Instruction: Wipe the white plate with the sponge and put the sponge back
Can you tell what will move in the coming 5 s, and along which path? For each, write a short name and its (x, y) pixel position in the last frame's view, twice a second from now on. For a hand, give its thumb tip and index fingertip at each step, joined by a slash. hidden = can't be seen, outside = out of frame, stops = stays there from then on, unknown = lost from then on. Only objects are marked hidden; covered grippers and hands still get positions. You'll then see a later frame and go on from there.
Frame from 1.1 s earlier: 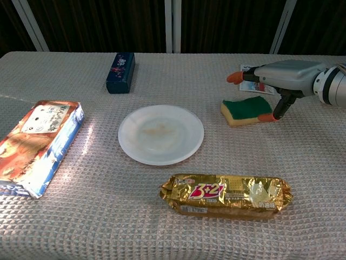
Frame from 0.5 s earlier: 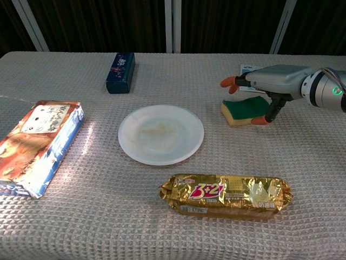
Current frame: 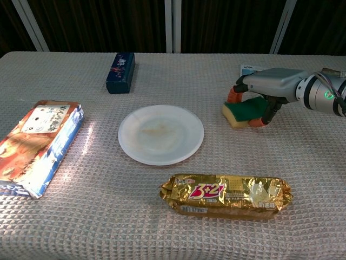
green and yellow sponge: (248, 112) (216, 100) (169, 108) (154, 123) (151, 127) (157, 125) (167, 122) (162, 121) (141, 129) (139, 136) (142, 133)
white plate: (161, 135) (161, 135) (161, 135) (161, 135) (161, 135) (161, 135) (161, 134) (159, 133) (155, 139) stops
silver robot hand: (250, 123)/(231, 101) (219, 108)/(200, 95) (177, 111)/(154, 105) (162, 124)/(140, 122) (159, 129)/(136, 128) (166, 128)/(142, 125) (175, 126)/(151, 121) (170, 125)/(146, 121) (149, 134)/(123, 127) (145, 145)/(121, 132) (146, 144)/(125, 129)

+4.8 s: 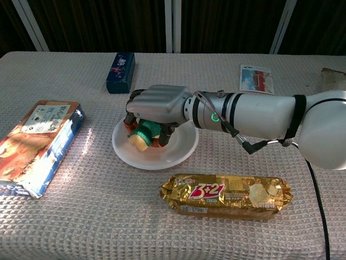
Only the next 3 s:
green and yellow sponge: (147, 133) (135, 133) (141, 119) (182, 95) (219, 106) (226, 112) (226, 112)
silver robot hand: (152, 143)/(131, 129) (138, 145)/(117, 129) (143, 132)/(125, 115) (183, 107)/(166, 92) (224, 116)/(199, 103) (248, 126)/(204, 91) outside

